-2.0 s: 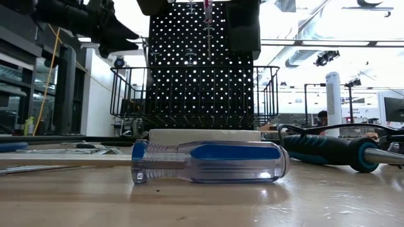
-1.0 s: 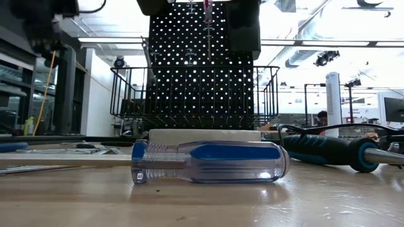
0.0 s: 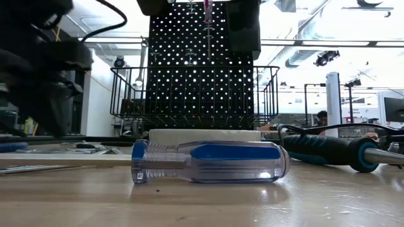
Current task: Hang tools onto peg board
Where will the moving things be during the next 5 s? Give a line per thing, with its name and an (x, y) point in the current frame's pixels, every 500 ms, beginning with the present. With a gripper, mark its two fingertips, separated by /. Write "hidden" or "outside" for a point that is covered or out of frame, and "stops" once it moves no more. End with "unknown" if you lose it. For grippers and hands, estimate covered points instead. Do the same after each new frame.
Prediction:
silver combination wrench: (82, 150) (82, 150) (76, 149) (63, 148) (62, 150) (72, 151) (81, 151) (87, 151) (94, 150) (103, 150) (115, 151)
white tape roll: (205, 148) (205, 148) (205, 148) (205, 148) (205, 148) (205, 148) (205, 148) (205, 148) (205, 148) (210, 149) (217, 150)
robot's left gripper: (66, 137)/(66, 137) (108, 132)/(108, 132) (108, 148)/(108, 148) (79, 163)/(79, 163) (85, 159)/(85, 159) (115, 142)/(115, 142) (104, 133)/(104, 133) (101, 115)/(101, 115) (108, 150)/(108, 150) (74, 165)/(74, 165) (80, 167)/(80, 167)
robot's right gripper: outside outside outside outside outside/(234, 3) (176, 23)/(182, 49) (167, 20)/(173, 52) (190, 8)/(198, 33) (193, 6)/(202, 33) (197, 10)/(206, 36) (175, 34)/(185, 58)

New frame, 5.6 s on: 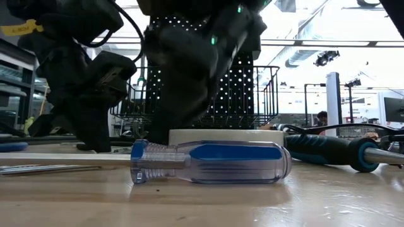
silver combination wrench: (129, 151) (132, 136) (134, 121) (136, 106) (143, 36) (136, 3) hidden (155, 28) (156, 33) (154, 40) (155, 46)
blue and clear screwdriver: (145, 162) (150, 163) (154, 163) (159, 164) stops
white tape roll: (226, 151) (233, 152) (239, 153) (246, 154) stops
robot's left gripper: (102, 163)/(102, 163) (109, 160)/(109, 160) (120, 145)/(120, 145) (117, 73)/(117, 73) outside outside outside outside outside outside outside
robot's right gripper: (156, 149)/(164, 152) (166, 167)/(169, 162) (179, 178)/(179, 178) (151, 117)/(151, 117) (168, 56)/(168, 56) (135, 19)/(135, 19) (173, 27)/(173, 27) (154, 25)/(154, 25) (159, 42)/(159, 42) (155, 48)/(155, 48) (156, 56)/(156, 56)

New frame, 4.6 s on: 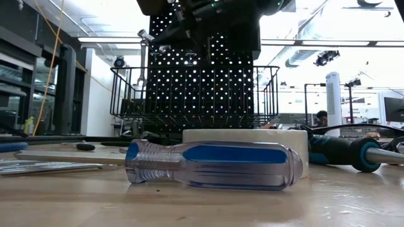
silver combination wrench: (153, 42) (156, 47) (150, 61) (143, 64) (145, 64) (148, 64) hidden hidden hidden (142, 64) (142, 64)
blue and clear screwdriver: (159, 164) (159, 164) (159, 164) (159, 164) (159, 164) (159, 164) (159, 164) (153, 162) (143, 159) (58, 34) hidden
white tape roll: (246, 154) (246, 154) (246, 154) (246, 154) (246, 154) (246, 154) (246, 154) (245, 153) (243, 151) (241, 148) (241, 148)
robot's left gripper: outside outside outside outside (59, 19)/(50, 6) (113, 53)/(73, 30) (185, 92)/(156, 72) (173, 171)/(150, 187) (177, 174)/(171, 181) (122, 32)/(112, 22) outside
robot's right gripper: (155, 51)/(155, 51) (157, 57)/(157, 57) (159, 64)/(164, 70) (186, 52)/(193, 66) outside/(208, 12) (254, 6)/(258, 33) outside/(300, 10) outside/(319, 1) outside/(319, 2) outside/(306, 2) outside

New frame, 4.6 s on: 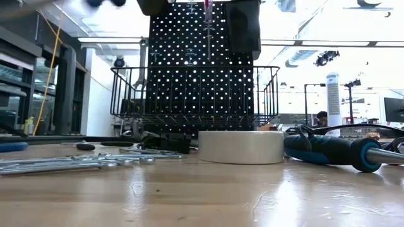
blue and clear screwdriver: (38, 3) hidden hidden (164, 5) (177, 9) (188, 13) (191, 7) (195, 4) (196, 9) (195, 15) (193, 11)
robot's left gripper: outside outside outside outside (179, 7)/(184, 5) (186, 10)/(191, 8) (191, 1)/outside outside outside outside outside
robot's right gripper: outside/(305, 2) outside outside outside outside outside outside outside outside stops

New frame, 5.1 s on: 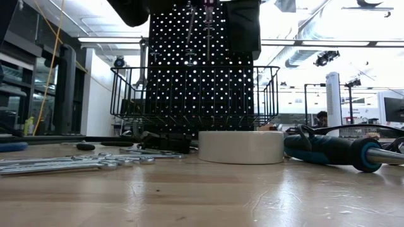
blue and clear screwdriver: (193, 10) (193, 21) (189, 30) (188, 40) (189, 45) stops
robot's left gripper: outside (194, 8)/(199, 8) (190, 17)/(195, 16) (186, 17)/(201, 15) (168, 5)/(186, 5) outside outside (77, 50)/(48, 25) (105, 104)/(104, 104) (113, 142)/(113, 142) (111, 144)/(111, 144)
robot's right gripper: outside outside outside outside outside outside outside outside (280, 32)/(280, 33) (266, 68)/(266, 68) (256, 65)/(256, 65)

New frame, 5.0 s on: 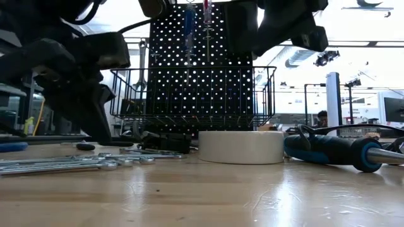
silver combination wrench: (143, 156) (143, 156) (144, 154) (150, 152) (155, 153) (156, 153) (159, 153) (166, 154) (168, 143) (163, 77) (156, 34)
white tape roll: (241, 148) (241, 148) (241, 148) (241, 148) (241, 148) (241, 148) (243, 148) (253, 148) (259, 148) stops
robot's left gripper: (111, 144)/(111, 144) (110, 149)/(110, 149) (113, 156)/(113, 156) (108, 185)/(108, 185) (102, 184)/(102, 184) (112, 185)/(112, 185) (119, 185)/(119, 185) (122, 183)/(122, 183) (138, 133)/(138, 133) (86, 35)/(86, 35) outside
robot's right gripper: (256, 65)/(256, 65) (255, 66)/(255, 66) (255, 66)/(255, 66) (212, 39)/(212, 39) (182, 85)/(190, 102) (196, 105)/(192, 109) (170, 149)/(166, 146) (187, 192)/(184, 190) (189, 179)/(189, 179) (154, 82)/(154, 82) (147, 26)/(147, 26)

